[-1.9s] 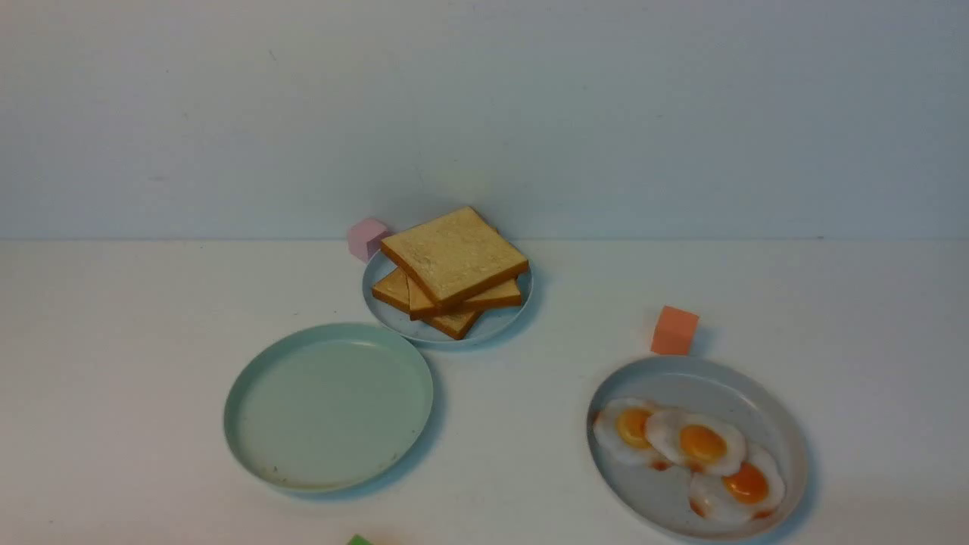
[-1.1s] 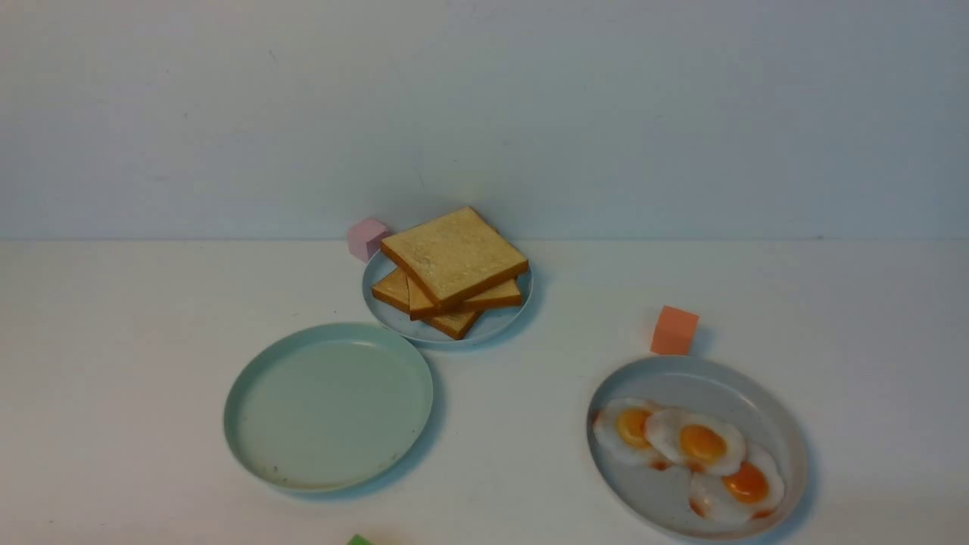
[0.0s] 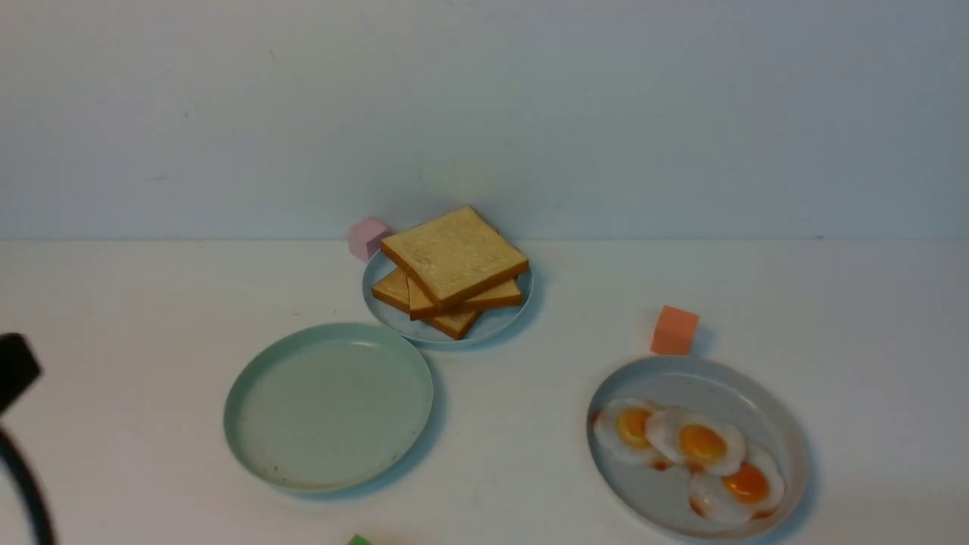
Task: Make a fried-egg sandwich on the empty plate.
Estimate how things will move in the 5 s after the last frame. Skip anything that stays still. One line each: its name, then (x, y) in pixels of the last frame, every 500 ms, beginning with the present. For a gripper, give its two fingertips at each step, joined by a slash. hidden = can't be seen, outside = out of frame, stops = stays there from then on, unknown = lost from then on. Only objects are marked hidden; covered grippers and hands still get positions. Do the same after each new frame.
toast slice: (454, 256) (454, 256) (454, 256) (454, 256) (451, 256) (439, 224) (351, 338) (331, 383) (333, 406) stops
robot's left gripper: (23, 358)/(23, 358) (254, 401)/(254, 401) (419, 265)/(419, 265) (476, 260)/(499, 275) (470, 268)/(489, 285) (473, 219)/(476, 222) (367, 329)/(370, 332) (364, 395)/(366, 398) (348, 370)/(377, 410) (295, 295)/(300, 297) (102, 430)/(102, 430)
robot's right gripper: outside outside outside (967, 410)/outside (963, 399)/(966, 396) (959, 395)/(963, 390) (946, 374)/(951, 368) (911, 412)/(915, 407) (899, 420)/(906, 411) (754, 427)/(788, 395) (683, 473)/(719, 411)

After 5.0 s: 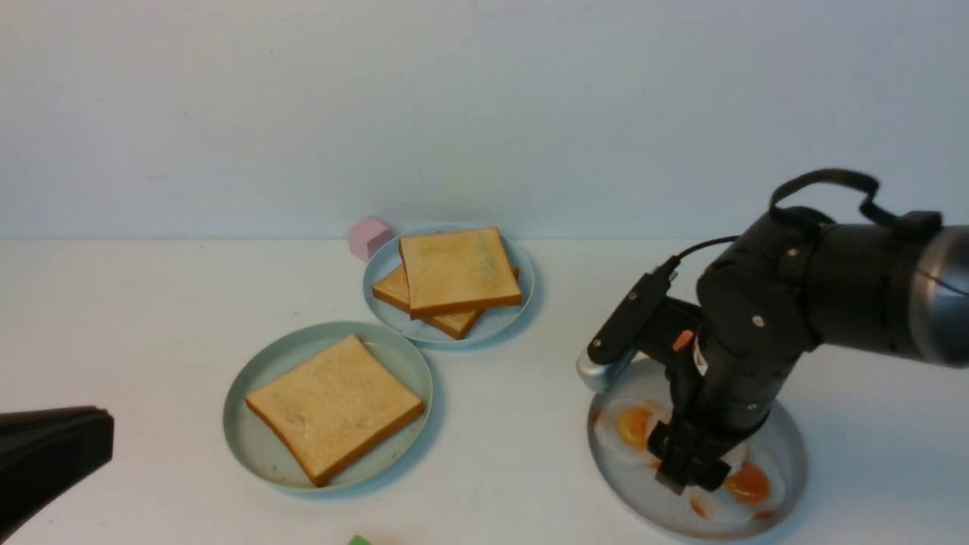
fried egg: (695, 441) (695, 441) (690, 434) (688, 398) (542, 362) (353, 365) hidden (333, 416) stops
robot's left gripper: (102, 430)/(102, 430) (99, 459)/(99, 459) (97, 471)/(97, 471) (96, 479)/(96, 479) (18, 448)/(18, 448) outside outside outside outside (342, 405)/(342, 405) (448, 310)/(448, 310)
robot's right gripper: (683, 473)/(719, 411) (687, 490)/(716, 431) (690, 475)/(709, 435) (716, 431)/(722, 422) (556, 372)/(562, 361) (341, 385)/(347, 375) (339, 398)/(344, 388) (328, 420)/(353, 375) (373, 332)/(408, 283) (708, 344)/(709, 343) outside

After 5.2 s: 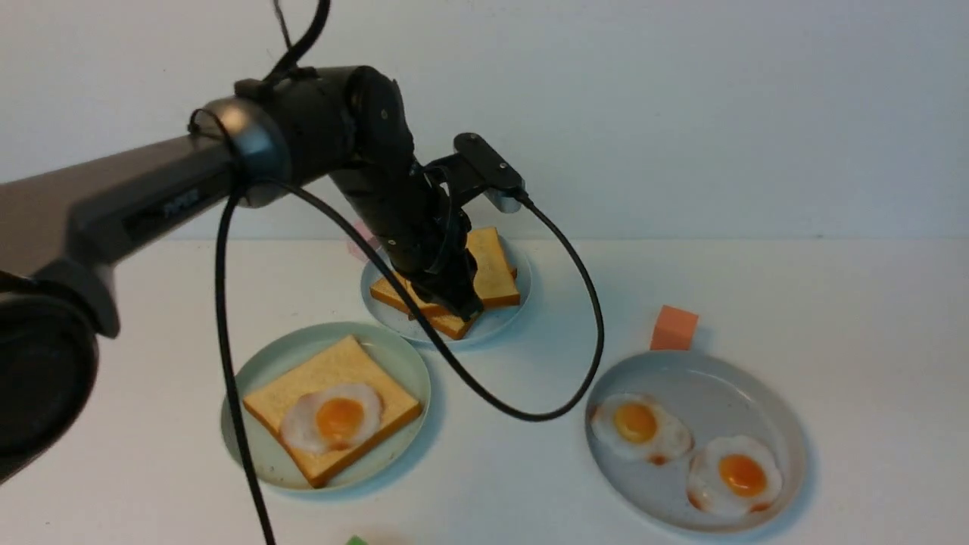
toast slice: (459, 272) (458, 271) (456, 269) (429, 286) (362, 333) (331, 382) (334, 391) stops
robot's left gripper: (462, 298)/(468, 307) (448, 283)/(464, 316) (449, 293)/(456, 309) (443, 243)/(445, 247) (333, 360)/(336, 364) (336, 403)/(339, 406) (343, 412)/(348, 418) (328, 397)/(352, 425) (226, 335)/(226, 335) outside outside

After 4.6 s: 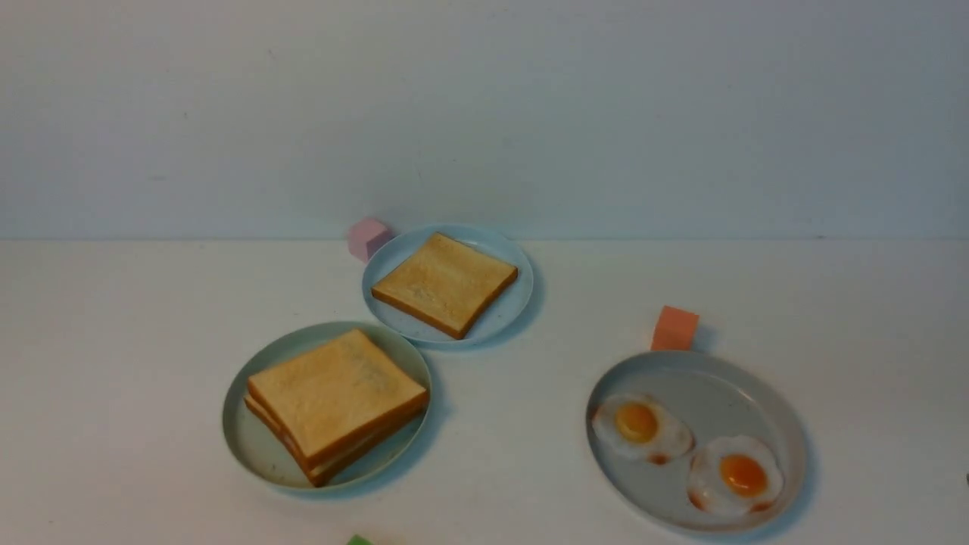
robot's left gripper: outside outside outside outside outside outside (13, 500)/(13, 500) outside stops

